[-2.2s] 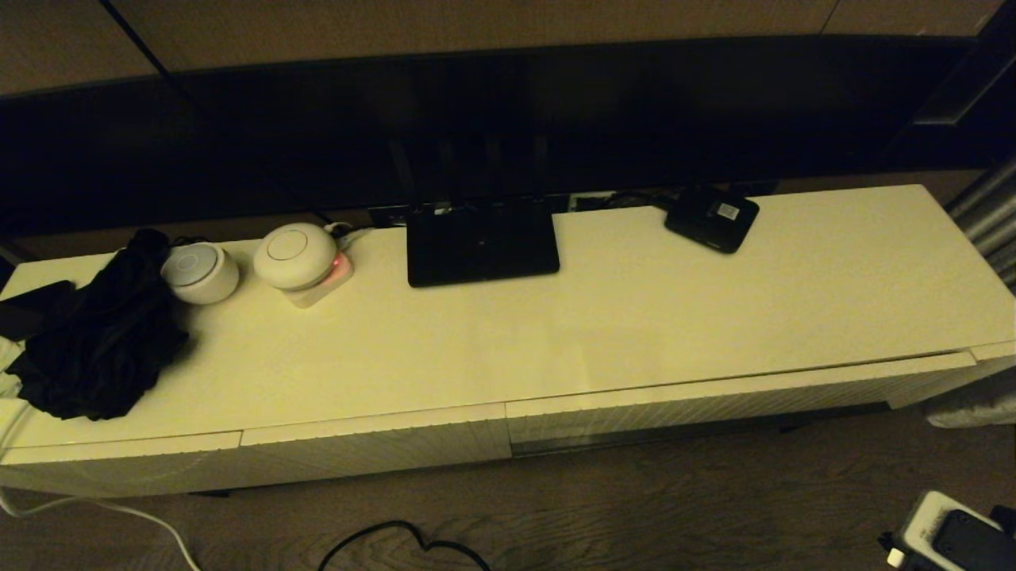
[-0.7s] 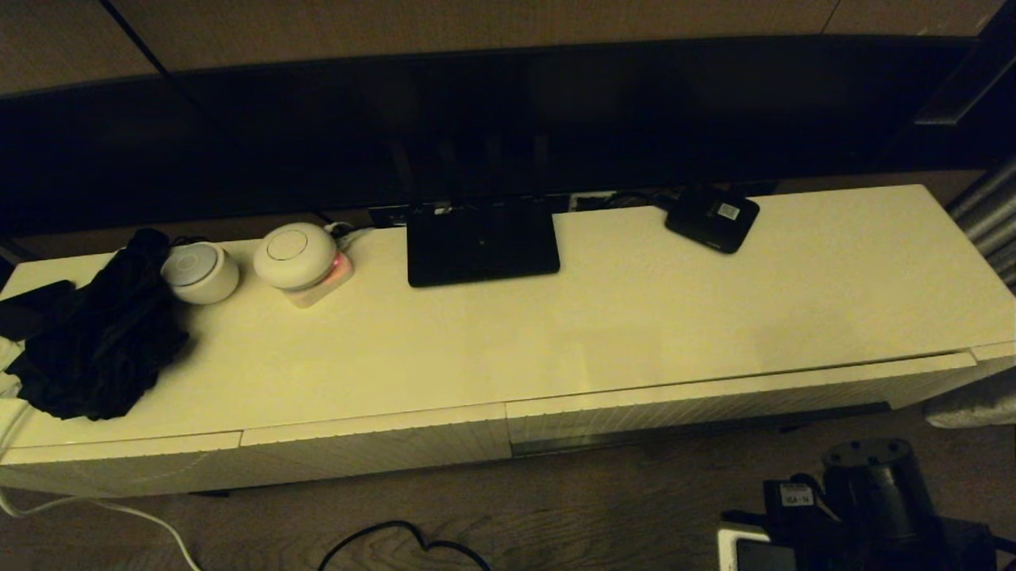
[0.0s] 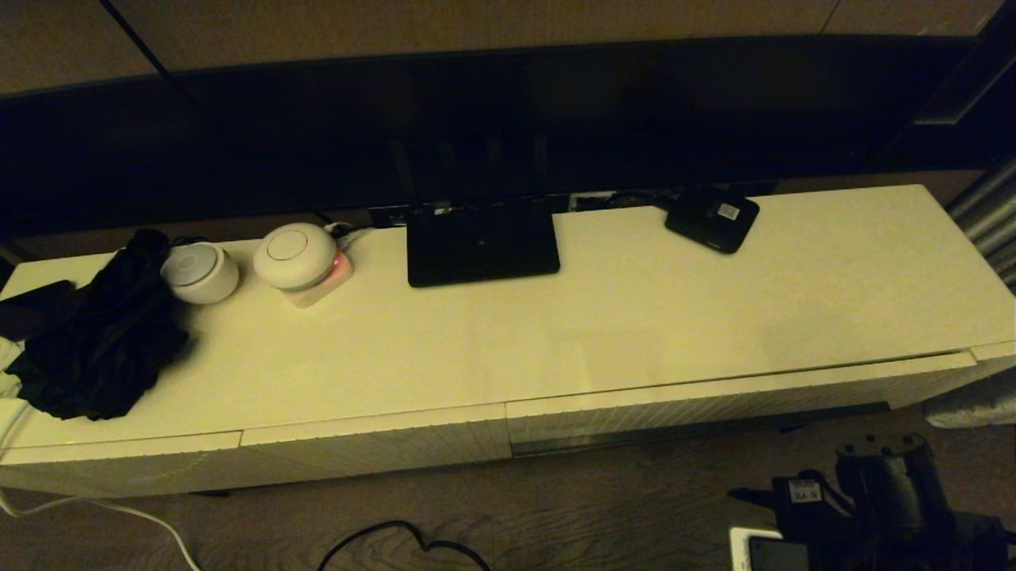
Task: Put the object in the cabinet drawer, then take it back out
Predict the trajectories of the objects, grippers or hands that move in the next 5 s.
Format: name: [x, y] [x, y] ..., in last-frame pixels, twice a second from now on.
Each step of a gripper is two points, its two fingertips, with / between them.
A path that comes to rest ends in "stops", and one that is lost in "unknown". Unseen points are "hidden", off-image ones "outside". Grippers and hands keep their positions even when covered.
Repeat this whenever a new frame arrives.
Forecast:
white cabinet drawer: [730, 392] [730, 392] [730, 392] [730, 392] [730, 392] [730, 392] [730, 392] [730, 392] [730, 393] [735, 406] [740, 417]
robot's right gripper: [736, 540]/[733, 499] [729, 555]/[721, 483] [717, 544]/[709, 465] [707, 536]/[699, 457] [697, 517]/[693, 440] [690, 510]/[686, 435] [688, 505]/[685, 431] [679, 499]/[676, 426] [683, 512]/[678, 438] [698, 545]/[689, 464] outside/[694, 489]

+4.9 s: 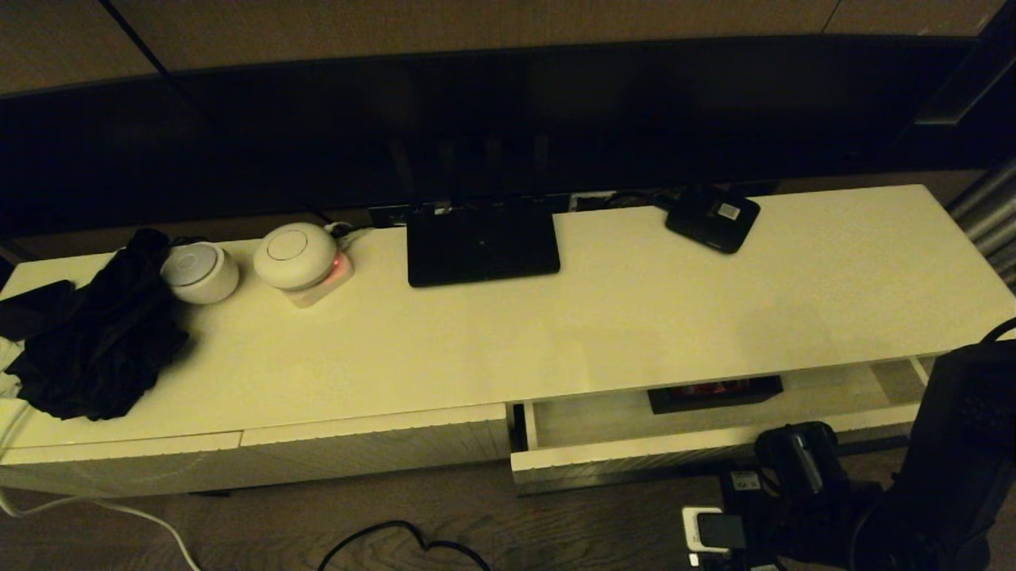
robot's right gripper: [708, 569]/[695, 485] [711, 562]/[700, 472] outside/[753, 481] [820, 459]/[821, 457] [887, 462]/[889, 461] [801, 425]/[803, 425] [764, 403]/[766, 403] [742, 388]/[744, 388] [728, 391]/[730, 391] [732, 410]/[734, 410] [742, 435]/[744, 435]

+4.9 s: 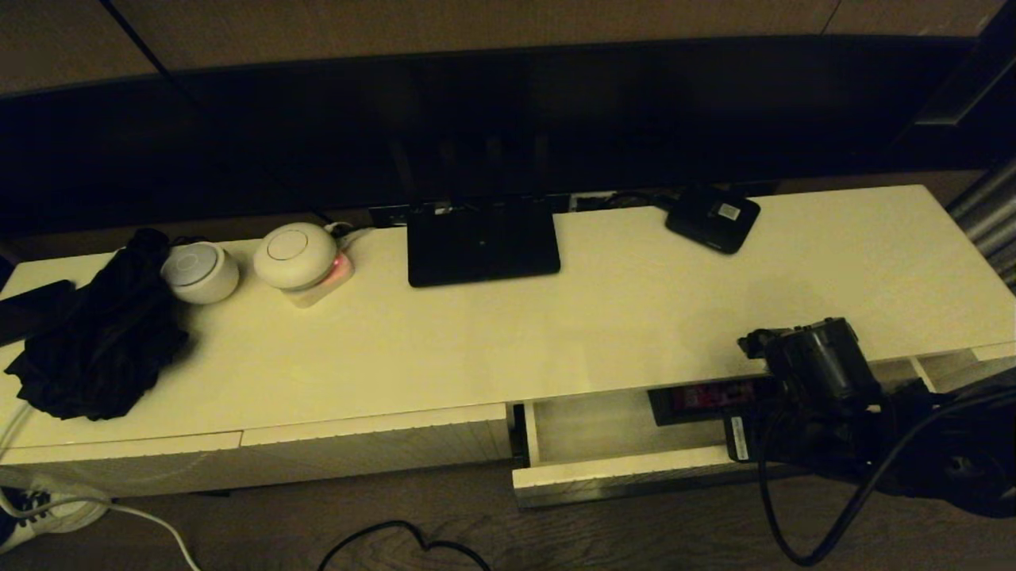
white cabinet drawer: [743, 427] [746, 436] [749, 446] [752, 456] [756, 465] [759, 473] stops
black organizer box with packets: [718, 379] [721, 392] [725, 406] [729, 418] [732, 431] [735, 441] stops
robot's right gripper: [738, 427]/[740, 426] [755, 460]/[757, 459] [760, 493]/[762, 492] [769, 531]/[770, 531] [779, 554]/[780, 553] [769, 478]/[771, 478] [787, 465]/[788, 465] [769, 444]/[777, 442] [746, 461]/[800, 452] [729, 471]/[797, 463] [709, 438]/[781, 437]

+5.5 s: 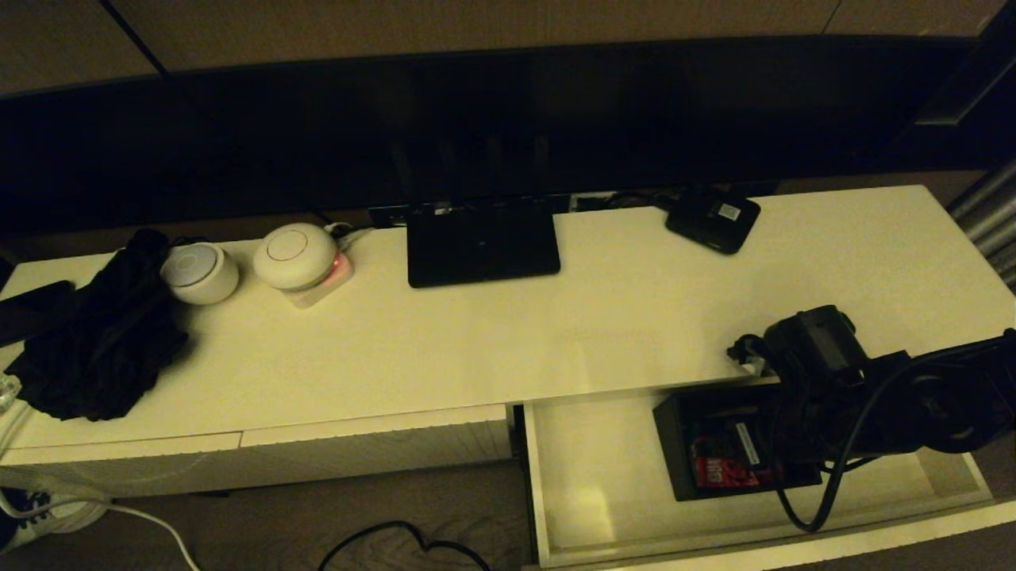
black organizer box with packets: [735, 441] [735, 441] [735, 441] [735, 441] [734, 441] [732, 442] [734, 442] [739, 445] [748, 453] [753, 458] [758, 458]
robot's right gripper: [699, 449]/[767, 438] [700, 453]/[764, 436] [702, 462]/[768, 444] [709, 473]/[775, 453] [729, 470]/[752, 463] [738, 466]/[740, 466] [743, 462]/[744, 461] [751, 453]/[753, 452] [760, 455]/[762, 454] [764, 481]/[766, 480] [777, 489]/[779, 488]

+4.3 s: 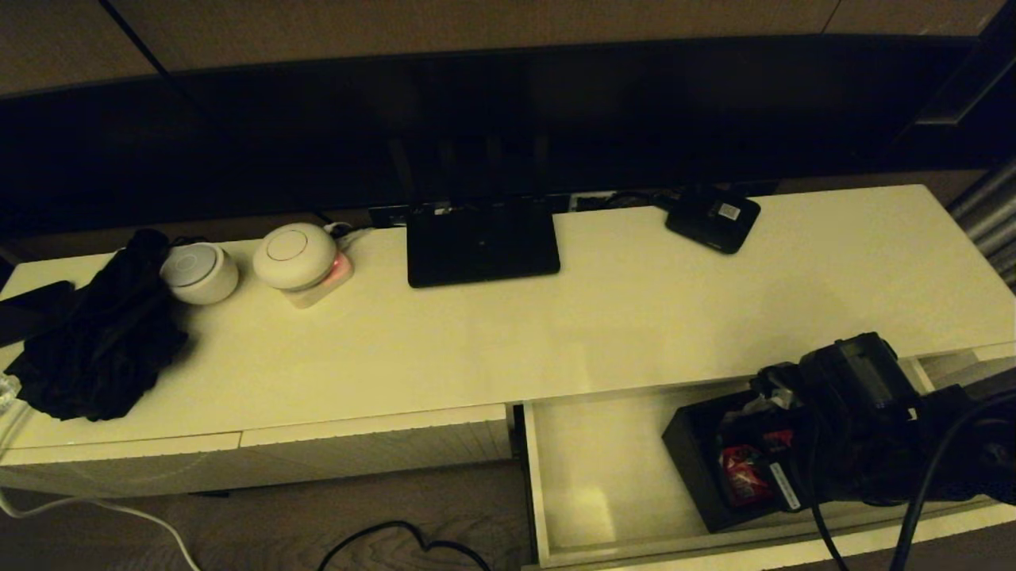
black organizer box with packets: [751, 458] [756, 458] [761, 453] [766, 437] [772, 428] [782, 425] [799, 429] [817, 434] [828, 411] [817, 336] [777, 283]
robot's right gripper: [764, 474]/[766, 473] [773, 493]/[775, 492] [783, 475]/[785, 474] [785, 450]/[787, 449] [788, 431]/[790, 431] [795, 416]/[797, 415] [812, 425]/[814, 425] [834, 439]/[837, 438] [856, 418]/[859, 418] [844, 339]/[847, 339] [781, 269]/[783, 269]

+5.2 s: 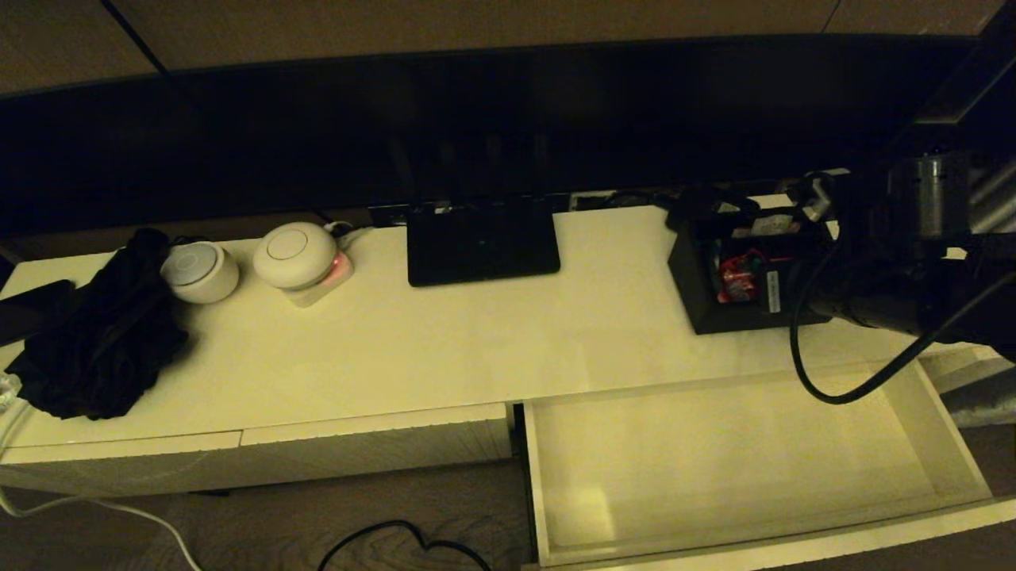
white cabinet drawer: [759, 473] [759, 473] [759, 473] [759, 473] [759, 473] [759, 473] [759, 473] [759, 473] [756, 468] [749, 448] [742, 428]
robot's right gripper: [761, 270]/[764, 270] [756, 268]/[759, 268] [755, 271]/[773, 269] [748, 258]/[809, 250] [781, 395]/[814, 374] [821, 537]/[822, 535] outside outside [787, 567]/[788, 565] [780, 504]/[781, 503] [780, 462]/[781, 461]

